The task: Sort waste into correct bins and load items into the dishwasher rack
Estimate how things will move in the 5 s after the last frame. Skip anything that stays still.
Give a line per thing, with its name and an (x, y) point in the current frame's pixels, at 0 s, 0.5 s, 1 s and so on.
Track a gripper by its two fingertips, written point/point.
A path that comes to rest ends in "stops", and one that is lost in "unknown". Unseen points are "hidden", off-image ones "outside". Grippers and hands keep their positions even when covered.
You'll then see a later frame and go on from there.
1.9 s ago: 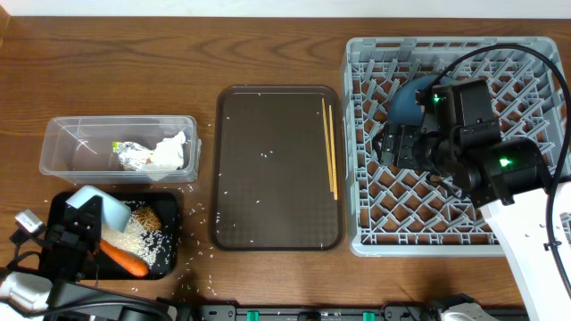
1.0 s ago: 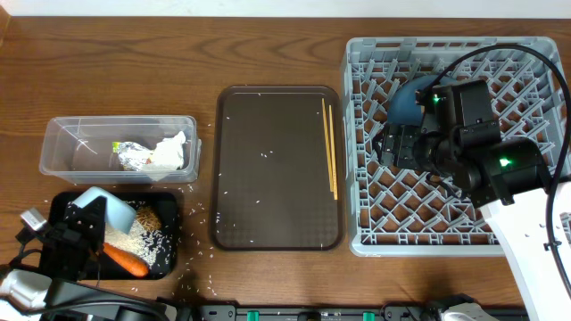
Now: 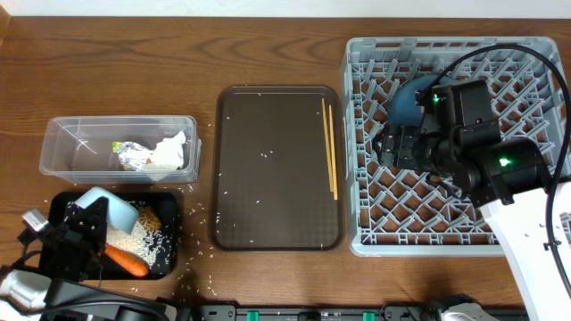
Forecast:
small light blue bowl: (107, 210) (151, 195) (197, 145) (255, 87) (333, 98) (375, 113) (394, 125) (400, 134) (411, 154) (413, 159) (412, 159)
robot's left gripper: (103, 200)/(103, 200) (135, 188)/(135, 188) (205, 153)/(206, 153) (266, 93)/(267, 94) (345, 90)/(345, 90) (387, 103)/(387, 103) (403, 117)/(403, 117) (409, 122)/(410, 122) (407, 125)/(412, 121) (380, 113)/(387, 110) (277, 133)/(310, 121)
robot's right gripper: (376, 142)/(414, 147) (379, 138)/(418, 144) (436, 132)/(481, 151) (435, 132)/(479, 150) (438, 132)/(484, 155) (438, 137)/(484, 161) (438, 137)/(484, 161) (438, 138)/(484, 162) (438, 138)/(484, 162) (439, 141)/(485, 163) (439, 143)/(478, 161)

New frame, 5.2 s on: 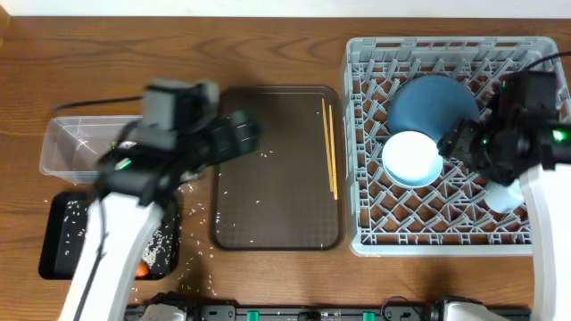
small light blue bowl: (412, 160) (412, 160) (413, 157) (416, 148) hidden hidden (557, 102) (551, 102) (534, 103) (519, 106) (516, 107)
robot's left gripper: (210, 144)/(251, 130) (132, 187)/(182, 167) (127, 189)/(178, 169) stops
robot's right gripper: (442, 144)/(472, 160) (431, 155)/(448, 165) (428, 161)/(437, 166) (445, 154)/(445, 154) (564, 131)/(564, 131) outside outside outside (534, 86)/(553, 70) (488, 78)/(514, 54) (422, 65)/(448, 40)

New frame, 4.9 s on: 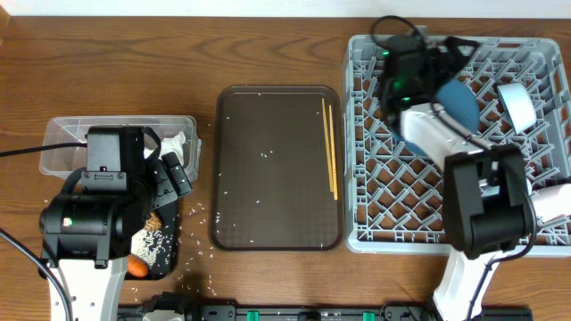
wooden chopstick: (327, 144) hidden (327, 144) (327, 144) (325, 144) (314, 142) (317, 132) (365, 119) (354, 138) hidden (358, 140)
robot's right gripper: (443, 69)/(468, 44) (331, 80)/(356, 57) (276, 141)/(310, 126) (304, 142)/(321, 141) (314, 150)/(330, 150) (319, 151)/(319, 151) (307, 119)/(307, 119) (369, 130)/(369, 130) (328, 126)/(344, 125) (317, 148)/(321, 148) (329, 148)/(336, 148)

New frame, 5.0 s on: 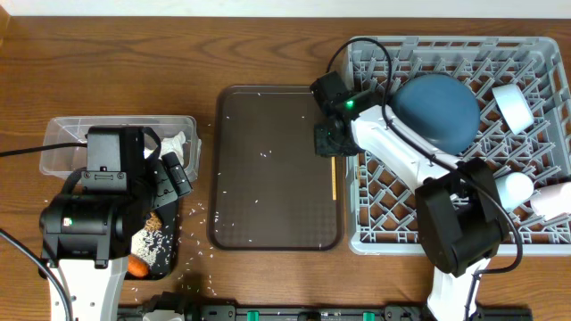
wooden chopstick: (334, 152) (334, 152) (334, 152) (334, 152) (331, 153) (325, 153) (321, 151) (323, 140) (372, 128) (373, 143) (374, 147)
robot's right gripper: (329, 148)/(336, 148) (325, 146)/(331, 146) (314, 152)/(322, 151) (321, 152)/(329, 152) (321, 151)/(330, 150) (319, 144)/(330, 144) (322, 152)/(323, 152) (322, 141)/(322, 141) (373, 121)/(373, 121) (355, 129)/(379, 128) (370, 170)/(423, 158)

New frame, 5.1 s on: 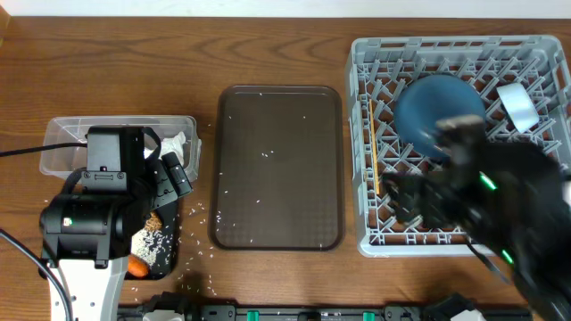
robot's left gripper: (127, 189)/(178, 169) (127, 189)/(177, 169) (127, 189)/(177, 169) (127, 189)/(178, 169) (127, 189)/(178, 169) (125, 191)/(176, 170) (110, 179)/(167, 168) (140, 192)/(192, 190) (158, 182)/(205, 182) (167, 182)/(212, 183) (167, 182)/(212, 183)
robot's right gripper: (386, 177)/(441, 164) (449, 210)/(515, 198) (427, 193)/(482, 191) (415, 183)/(464, 183) stops

